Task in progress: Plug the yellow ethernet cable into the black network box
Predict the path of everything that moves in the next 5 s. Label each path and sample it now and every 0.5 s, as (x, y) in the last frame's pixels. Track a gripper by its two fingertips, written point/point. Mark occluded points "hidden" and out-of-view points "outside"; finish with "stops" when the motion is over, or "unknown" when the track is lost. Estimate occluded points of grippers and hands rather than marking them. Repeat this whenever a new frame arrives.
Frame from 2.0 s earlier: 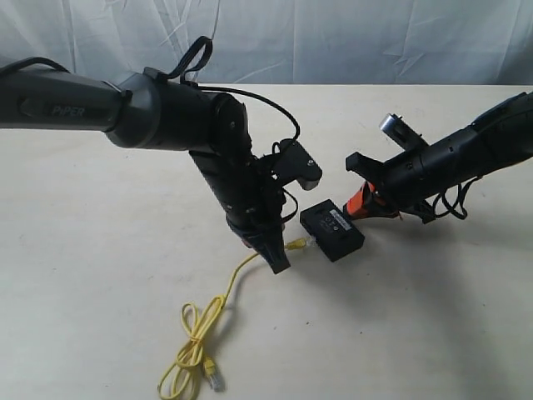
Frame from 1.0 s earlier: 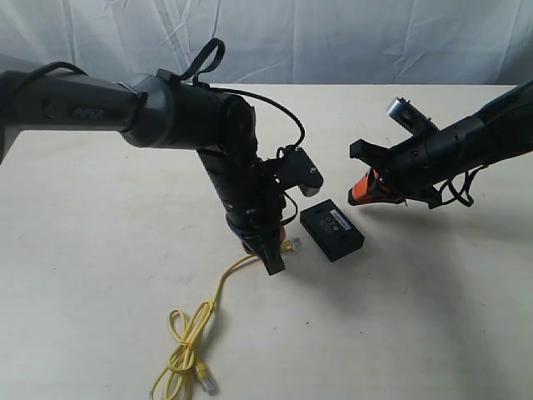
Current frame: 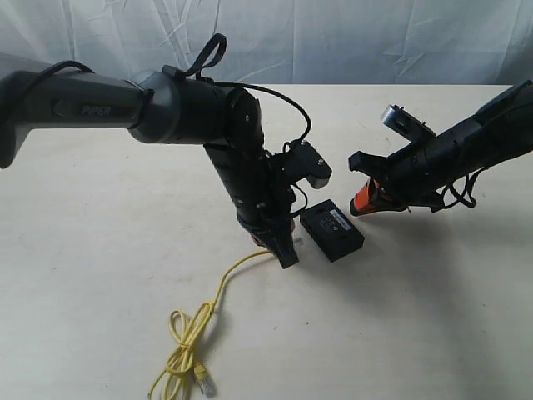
yellow ethernet cable: (192, 338) (197, 337) (205, 329) (205, 328) (207, 327) (208, 324) (208, 319) (207, 318) stops
robot's left gripper: (279, 247)/(282, 254) (287, 248)/(291, 255) (292, 241)/(296, 248) (292, 241)/(296, 248) (295, 241)/(299, 247) (293, 237)/(296, 244) (290, 231)/(292, 238) (288, 231)/(290, 238) (291, 232)/(293, 239) (294, 230)/(296, 237) (296, 230)/(298, 238)

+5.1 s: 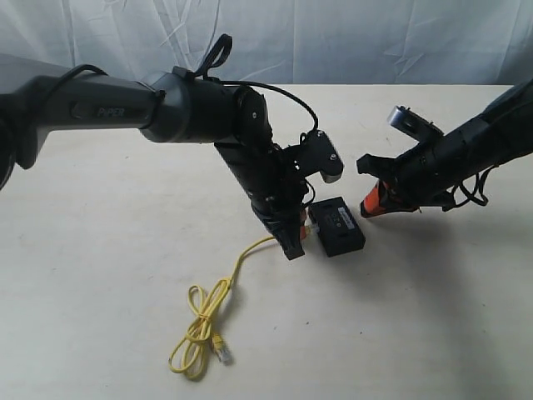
yellow ethernet cable: (207, 315) (204, 319) (202, 318) (201, 318) (201, 318) (201, 319) (199, 320) (193, 322) (187, 324) stops
black network box: (336, 227) (332, 229) (327, 229) (329, 229) (331, 229) (332, 229) (331, 228) (327, 227) stops
robot's left gripper: (296, 230)/(298, 238) (293, 234)/(296, 242) (285, 232)/(288, 240) (289, 233)/(291, 241) (293, 232)/(296, 240) (293, 238)/(296, 245) (293, 235)/(296, 243) (282, 241)/(284, 249) stops
robot's right gripper: (363, 212)/(363, 212) (348, 218)/(348, 218) (345, 220)/(346, 220) stops

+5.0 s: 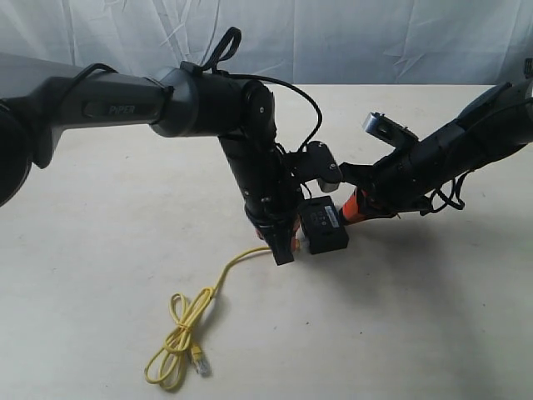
yellow ethernet cable: (187, 324) (189, 321) (187, 323) (186, 323) (187, 320) (188, 316) (185, 318) (176, 324) (153, 330) (132, 343) (138, 334)
robot's left gripper: (285, 243)/(286, 251) (287, 239)/(289, 247) (287, 245)/(289, 252) (284, 240)/(286, 247) (282, 239)/(284, 246) (281, 234)/(283, 242) (274, 219)/(276, 226) (258, 232)/(260, 239) (220, 214)/(223, 221) (180, 227)/(183, 234) (206, 208)/(210, 214)
robot's right gripper: (343, 218)/(343, 218) (351, 226)/(351, 226) (344, 233)/(344, 233) (344, 232)/(344, 232) (340, 227)/(340, 227) (340, 225)/(340, 225) (347, 215)/(347, 215) (339, 206)/(339, 206) (312, 217)/(312, 217) (319, 193)/(319, 193) (349, 181)/(349, 181)

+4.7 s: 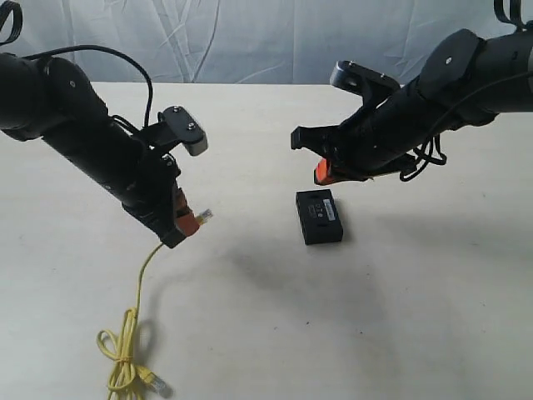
yellow ethernet cable: (132, 343) (142, 329) (149, 316) (149, 316) (147, 321) (149, 318) (152, 316) (151, 316) (163, 307) (170, 303) (171, 303)
black network box: (319, 217) (319, 217) (318, 217) (313, 218) (310, 219) stops
robot's left gripper: (189, 223)/(192, 229) (211, 203)/(215, 208) (209, 201)/(212, 207) (209, 200)/(212, 206) (224, 222)/(227, 228) (233, 212)/(242, 236) (213, 218)/(220, 242) (220, 240)/(220, 242) (242, 231)/(243, 233) (245, 228)/(246, 230) (245, 227)/(246, 229)
robot's right gripper: (320, 178)/(320, 178) (353, 169)/(355, 169) (326, 190)/(344, 194) (320, 207)/(324, 207) (319, 207)/(323, 207) (318, 207)/(322, 207) stops

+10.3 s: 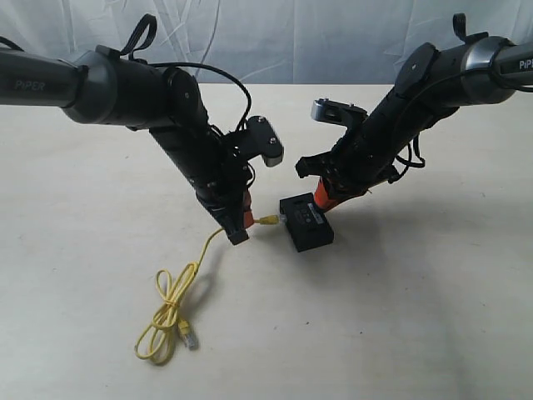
robot's left gripper: (247, 222)/(247, 224) (247, 221)/(247, 223) (233, 223)/(233, 225) (238, 225)/(238, 227) (237, 229)/(238, 231) (239, 221)/(240, 223) (241, 224)/(241, 226) (242, 220)/(243, 222) (245, 227)/(245, 229) (245, 228)/(246, 230) (248, 217)/(249, 219)

